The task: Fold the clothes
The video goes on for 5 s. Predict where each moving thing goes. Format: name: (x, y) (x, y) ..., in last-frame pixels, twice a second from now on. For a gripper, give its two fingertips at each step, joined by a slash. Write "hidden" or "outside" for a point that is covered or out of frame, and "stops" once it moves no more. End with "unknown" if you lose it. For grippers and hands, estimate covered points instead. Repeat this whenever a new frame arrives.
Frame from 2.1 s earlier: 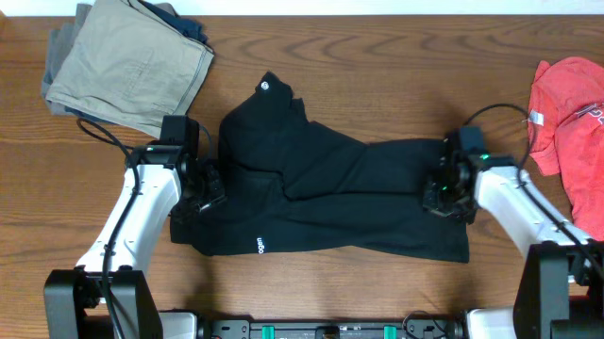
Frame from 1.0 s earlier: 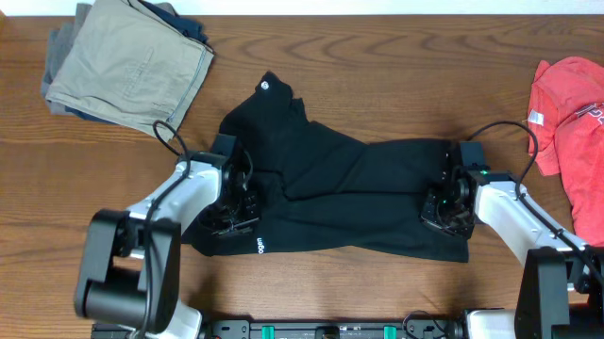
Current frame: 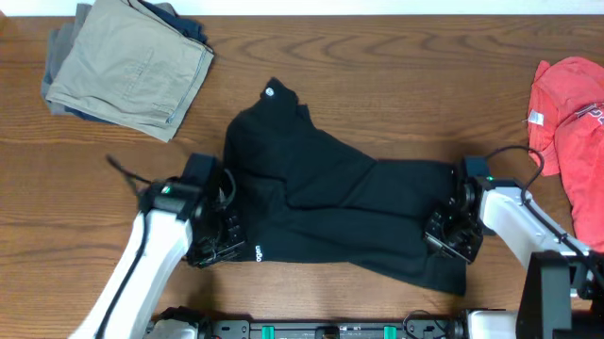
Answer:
black shirt with white logo: (314, 202) (314, 202) (314, 202) (307, 217) (302, 224) stops
robot's left gripper: (234, 251)/(235, 251) (218, 214)/(253, 203) (223, 215)/(244, 209) (228, 244)/(230, 244) (225, 262)/(226, 262) (198, 216)/(245, 203) (205, 140)/(245, 133) (211, 109)/(249, 109) (217, 126)/(252, 127) (235, 125)/(236, 125) (235, 127)/(236, 127)
robot's right gripper: (433, 254)/(433, 254) (426, 227)/(445, 240) (418, 225)/(445, 241) (419, 223)/(445, 239) (419, 223)/(445, 239) (417, 219)/(444, 235) (416, 220)/(443, 236) (415, 218)/(443, 234) (415, 218)/(443, 234) (422, 202)/(454, 216) (448, 163)/(479, 171)

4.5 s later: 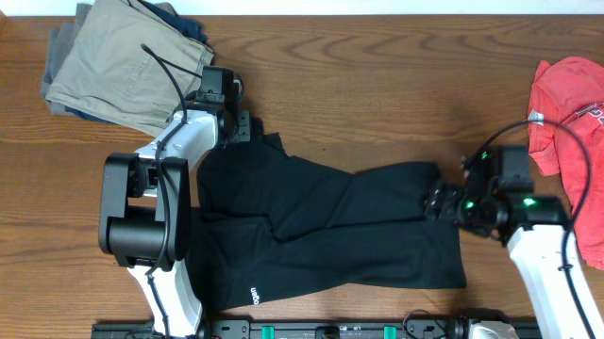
black shirt with white logo: (301, 225) (301, 225) (301, 225) (301, 225) (301, 225) (302, 221) (304, 215) (306, 208) (313, 189) (318, 191) (319, 196)
robot's left gripper: (235, 125)/(236, 125) (235, 127)/(236, 127) (235, 126)/(236, 126) (235, 126)/(236, 126) (235, 126)/(236, 127) (235, 127)/(236, 127) (236, 127)/(237, 127) (232, 93)/(233, 93) (223, 81)/(225, 81) (221, 138)/(223, 138) (217, 177)/(218, 177)
robot's right gripper: (422, 202)/(454, 216) (448, 163)/(479, 171) (432, 157)/(452, 162) (422, 157)/(441, 162) (419, 160)/(435, 164) (417, 163)/(431, 166) (428, 170)/(428, 170) (447, 144)/(447, 144) (480, 135)/(480, 135) (480, 151)/(480, 151) (472, 173)/(472, 173)

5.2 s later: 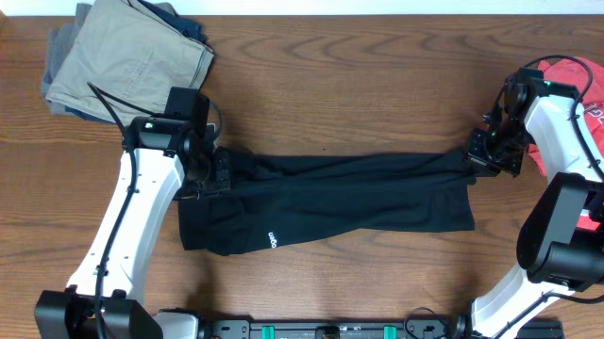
black shirt with white logo: (319, 197) (319, 198) (319, 199) (319, 199) (319, 199) (319, 199) (304, 204) (298, 206) stops
robot's left gripper: (215, 188)/(216, 188) (215, 216)/(216, 216) (210, 229)/(219, 228) (225, 208)/(234, 207) (253, 198)/(254, 198) (241, 216)/(242, 216) (198, 218)/(199, 217) (172, 200)/(204, 186) (169, 208)/(211, 189) stops
robot's right gripper: (471, 174)/(471, 174) (473, 170)/(473, 170) (462, 173)/(482, 182) (447, 165)/(485, 184) (428, 178)/(428, 178) (423, 188)/(423, 188) (435, 202)/(435, 202) (453, 163)/(498, 180) (442, 161)/(479, 176) (430, 180)/(463, 196) (420, 194)/(430, 198)

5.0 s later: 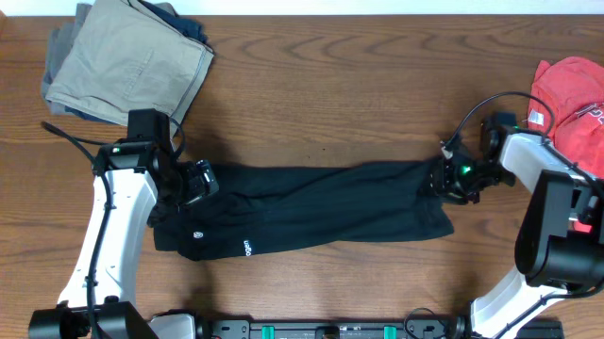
black shirt with white logo: (298, 206) (301, 206) (349, 202) (333, 202) (319, 203) (315, 204) stops
robot's right gripper: (420, 194)/(430, 198) (434, 199)/(434, 199) (483, 182)/(483, 182) (439, 176)/(439, 176) (402, 178)/(402, 178) (385, 181)/(387, 181) (362, 180)/(387, 184) (380, 177)/(408, 182) (366, 186)/(393, 187) (361, 194)/(380, 194) (353, 188)/(353, 188)

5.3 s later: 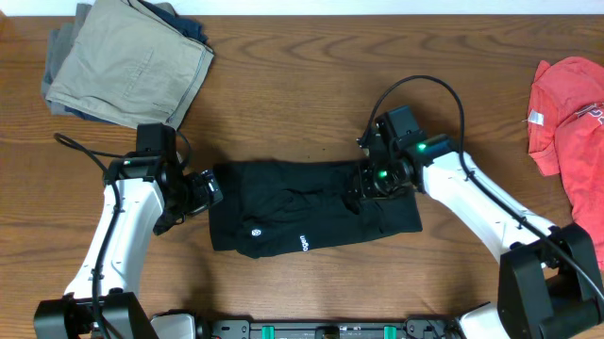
robot's left gripper: (174, 215)/(215, 196) (174, 214)/(215, 195) (174, 214)/(215, 195) (174, 214)/(215, 195) (174, 213)/(215, 194) (174, 212)/(215, 193) (174, 212)/(215, 193) (174, 212)/(215, 193) (184, 201)/(222, 184) (197, 209)/(233, 192) (218, 210)/(248, 194)
robot's right gripper: (348, 193)/(361, 193) (369, 186)/(386, 186) (345, 195)/(362, 195) (332, 199)/(347, 199) (371, 200)/(378, 201) (348, 213)/(350, 213) (325, 215)/(326, 215) (369, 169)/(407, 181) (439, 162)/(473, 187) stops

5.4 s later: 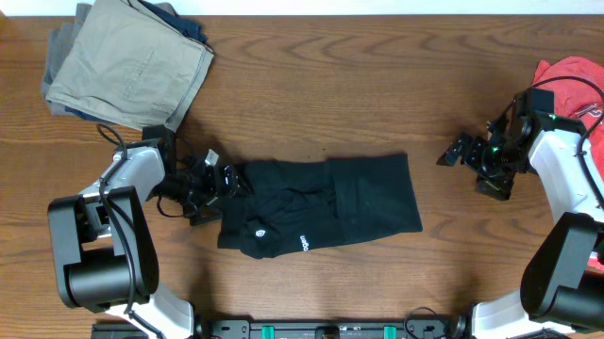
black shirt with white logo: (317, 204) (316, 204) (315, 204) (315, 204) (321, 204) (324, 205) (327, 206) (313, 211) (276, 216) (263, 211) (278, 209)
robot's left gripper: (222, 211)/(251, 194) (214, 208)/(243, 185) (204, 193)/(233, 174) (191, 193)/(218, 172) (226, 196)/(256, 184) (235, 200)/(265, 190) (246, 210)/(248, 209) (234, 224)/(235, 224) (195, 205)/(196, 205) (209, 188)/(211, 188) (286, 175)/(287, 175)

